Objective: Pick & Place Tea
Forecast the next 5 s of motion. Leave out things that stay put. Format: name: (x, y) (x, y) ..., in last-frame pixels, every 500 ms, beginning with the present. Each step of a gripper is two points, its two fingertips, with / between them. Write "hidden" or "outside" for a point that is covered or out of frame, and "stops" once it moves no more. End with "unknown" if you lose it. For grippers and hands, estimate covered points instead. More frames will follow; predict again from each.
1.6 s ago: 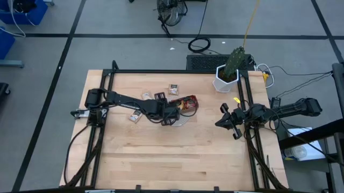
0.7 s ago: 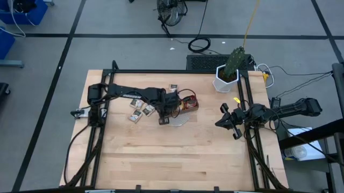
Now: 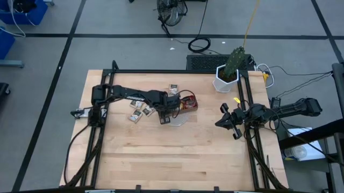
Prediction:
robot's left gripper: (165, 110)/(165, 110) (163, 111)/(163, 111) (167, 106)/(167, 106) (171, 84)/(171, 84) (175, 90)/(175, 90) (178, 85)/(178, 85) (166, 89)/(166, 89) (170, 85)/(170, 85) (151, 95)/(151, 95) (146, 98)/(146, 98) (146, 93)/(146, 94)
robot's right gripper: (214, 125)/(214, 125) (214, 125)/(214, 125) (214, 125)/(214, 125) (214, 125)/(214, 125) (214, 125)/(214, 125) (214, 125)/(214, 125) (214, 125)/(214, 125) (214, 125)/(214, 125) (218, 119)/(218, 119) (221, 98)/(221, 98) (186, 73)/(186, 73)

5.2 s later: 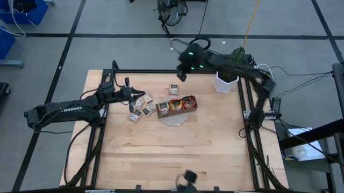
grey tea bag: (174, 90) (174, 90) (171, 90) (169, 90) (167, 90) stops
robot's left gripper: (146, 92)/(146, 93) (146, 91)/(146, 92) (146, 91)/(146, 92) (146, 91)/(146, 93) (145, 91)/(146, 92) (146, 89)/(146, 90) (162, 80)/(162, 80) (168, 82)/(168, 88) (167, 85)/(168, 93) (166, 87)/(166, 93) (161, 80)/(161, 80)
robot's right gripper: (177, 69)/(177, 68) (175, 88)/(177, 84) (175, 92)/(176, 85) (175, 89)/(177, 84) (168, 89)/(170, 84) (170, 89)/(172, 84) (170, 78)/(170, 78) (185, 77)/(185, 73) (194, 84)/(195, 74) (199, 86)/(201, 76) (199, 87)/(201, 77)

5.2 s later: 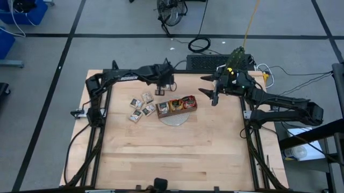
robot's left gripper: (163, 80)/(163, 80) (168, 75)/(169, 82) (167, 83)/(167, 88) (166, 85)/(165, 89) (164, 88)/(164, 88) (170, 69)/(172, 73) (169, 78)/(171, 83) (165, 84)/(167, 88) (154, 85)/(154, 85) (166, 89)/(166, 89) (163, 88)/(163, 89)

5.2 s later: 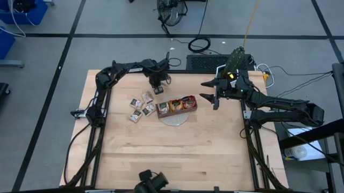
grey tea bag: (162, 85) (164, 81) (163, 81) (160, 78) (161, 80) (164, 93) (165, 100) (167, 103) hidden hidden hidden
robot's left gripper: (156, 88)/(156, 88) (165, 76)/(168, 80) (162, 77)/(168, 84) (157, 81)/(161, 86) (159, 80)/(160, 80) (165, 92)/(165, 93) (166, 103)/(166, 103) (169, 104)/(169, 105) (166, 104)/(167, 105) stops
robot's right gripper: (199, 93)/(200, 84) (199, 93)/(201, 84) (200, 92)/(201, 83) (200, 92)/(201, 83) (200, 92)/(201, 83) (210, 94)/(211, 84) (213, 94)/(214, 84) stops

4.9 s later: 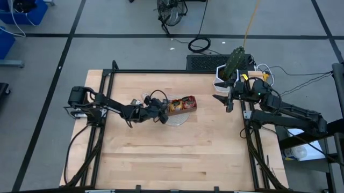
robot's left gripper: (165, 103)/(168, 106) (164, 102)/(167, 105) (162, 95)/(165, 100) (158, 97)/(159, 102) (161, 101)/(161, 105) (162, 101)/(161, 106) stops

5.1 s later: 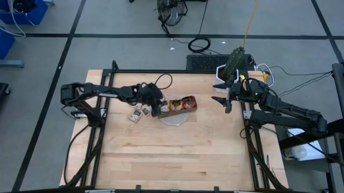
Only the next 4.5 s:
robot's left gripper: (162, 103)/(162, 103) (159, 100)/(160, 103) (160, 106)/(160, 107) (164, 113)/(164, 113) (162, 114)/(162, 114) (162, 109)/(162, 109) (162, 105)/(162, 106) (162, 108)/(162, 110) (155, 95)/(156, 100) (142, 92)/(146, 99)

